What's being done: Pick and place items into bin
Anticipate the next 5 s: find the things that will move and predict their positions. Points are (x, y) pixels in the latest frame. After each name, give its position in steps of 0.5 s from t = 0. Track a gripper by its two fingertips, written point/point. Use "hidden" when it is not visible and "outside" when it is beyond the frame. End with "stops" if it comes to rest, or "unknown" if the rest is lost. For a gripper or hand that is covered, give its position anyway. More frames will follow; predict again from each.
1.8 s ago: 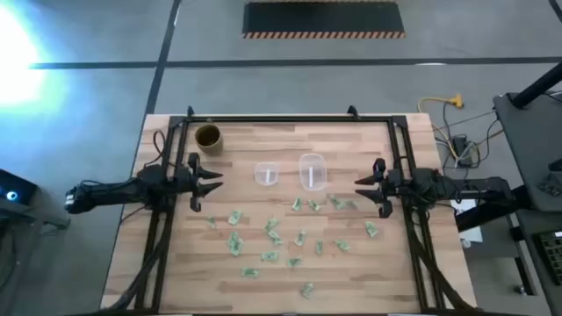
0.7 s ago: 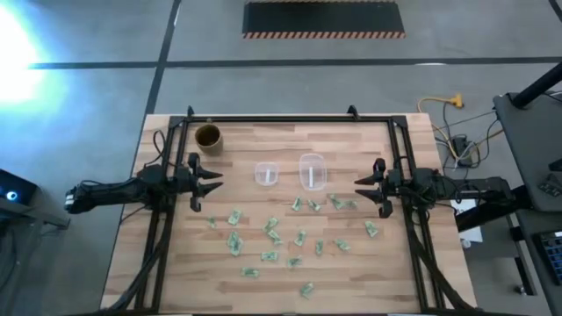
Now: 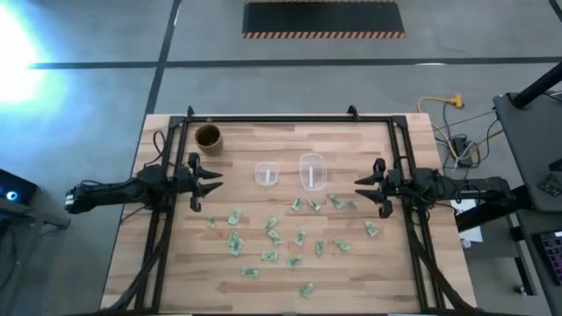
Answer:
robot's left gripper: (224, 178)/(224, 184) (224, 178)/(224, 184) (224, 178)/(224, 184) (220, 171)/(220, 178) (216, 165)/(217, 172) (219, 167)/(220, 173) stops

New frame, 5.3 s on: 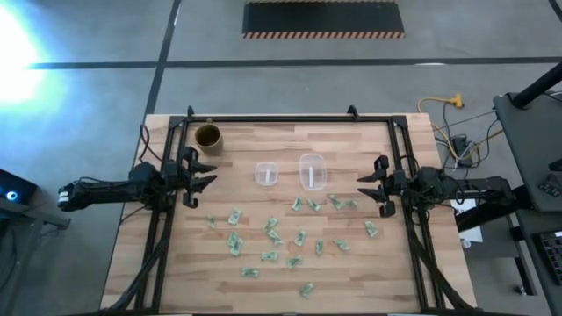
robot's left gripper: (221, 170)/(221, 177) (214, 162)/(215, 170) (235, 162)/(234, 170) (256, 188)/(255, 195) (236, 203)/(237, 210) (215, 209)/(217, 215) (211, 211)/(214, 217) (209, 212)/(213, 223) (210, 214)/(214, 225) (210, 215)/(213, 224) (213, 220)/(213, 221)
robot's right gripper: (358, 188)/(357, 181) (368, 180)/(367, 172) (363, 178)/(363, 170) (354, 185)/(353, 177) (353, 188)/(352, 180) (352, 192)/(350, 184) (350, 194)/(349, 186) (349, 194)/(348, 186) (349, 194)/(348, 186) (347, 195)/(346, 187) (343, 196)/(342, 188)

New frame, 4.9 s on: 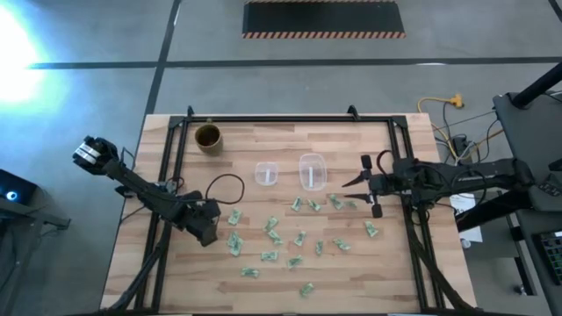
small green packet: (212, 220) hidden (248, 184) hidden hidden hidden hidden (268, 176) stops
robot's left gripper: (212, 219)/(213, 222) (225, 214)/(226, 215) (251, 179)/(251, 179) (264, 168)/(264, 168) (270, 169)/(270, 170) (267, 168)/(268, 172) (265, 170)/(267, 177) (264, 180)/(266, 187) stops
robot's right gripper: (343, 196)/(342, 188) (343, 195)/(342, 188) (343, 195)/(342, 187) (343, 194)/(342, 187) (343, 195)/(342, 187) (343, 195)/(341, 187) (342, 200)/(340, 192) (348, 207)/(348, 201) (349, 206)/(350, 200) (350, 205)/(351, 199) (349, 201)/(349, 200)

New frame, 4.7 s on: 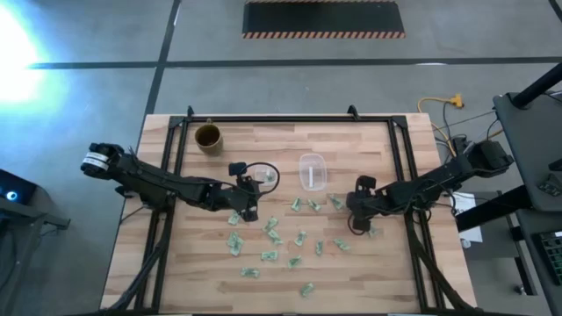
small green packet: hidden hidden (329, 184) (321, 181) (313, 179) stops
robot's left gripper: (263, 182)/(265, 190) (263, 182)/(265, 189) (264, 182)/(266, 189) (264, 182)/(266, 189) (263, 182)/(264, 189) (260, 190)/(261, 197) (240, 207)/(241, 214) (231, 208)/(233, 214) (234, 209)/(236, 215) (236, 211)/(238, 217) (238, 214)/(239, 216)
robot's right gripper: (350, 204)/(351, 201) (348, 197)/(348, 197) (328, 178)/(328, 178) (319, 168)/(319, 168) (314, 170)/(315, 169) (313, 173)/(315, 166) (311, 187)/(311, 180) (314, 197)/(314, 190) (318, 215)/(316, 208) (322, 216)/(320, 211) (322, 215)/(321, 211)

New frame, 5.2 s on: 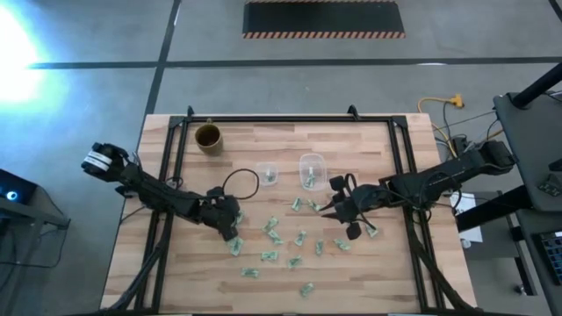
small green packet: (238, 218) (247, 207) (257, 186) (266, 170) (268, 173) stops
robot's left gripper: (239, 213)/(239, 213) (252, 193)/(252, 193) (262, 166)/(262, 166) (265, 168)/(265, 168) (265, 162)/(268, 168) (266, 168)/(269, 174) (265, 172)/(267, 178) stops
robot's right gripper: (322, 215)/(321, 211) (322, 215)/(321, 211) (322, 215)/(321, 211) (322, 215)/(321, 212) (323, 215)/(322, 212) (342, 201)/(342, 198) (336, 206)/(337, 199) (335, 200)/(339, 191) (334, 204)/(338, 196) (336, 203)/(339, 196) (337, 200)/(338, 198)

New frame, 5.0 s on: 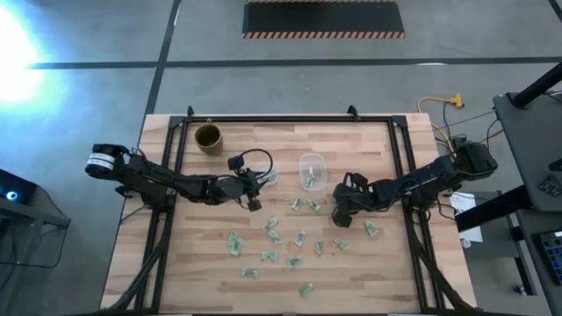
small green packet: (336, 201) (338, 197) (329, 185) (323, 172) (317, 171) (312, 173) stops
robot's left gripper: (264, 173)/(267, 179) (264, 173)/(267, 179) (265, 173)/(267, 179) (266, 173)/(268, 179) (266, 173)/(269, 179) (268, 173)/(271, 179) (270, 200)/(271, 207) (265, 217)/(266, 223) (265, 223)/(267, 229) stops
robot's right gripper: (337, 200)/(338, 198) (336, 197)/(336, 197) (327, 185)/(327, 185) (321, 169)/(321, 169) (316, 170)/(317, 169) (315, 174)/(317, 167) (316, 181)/(317, 174) stops

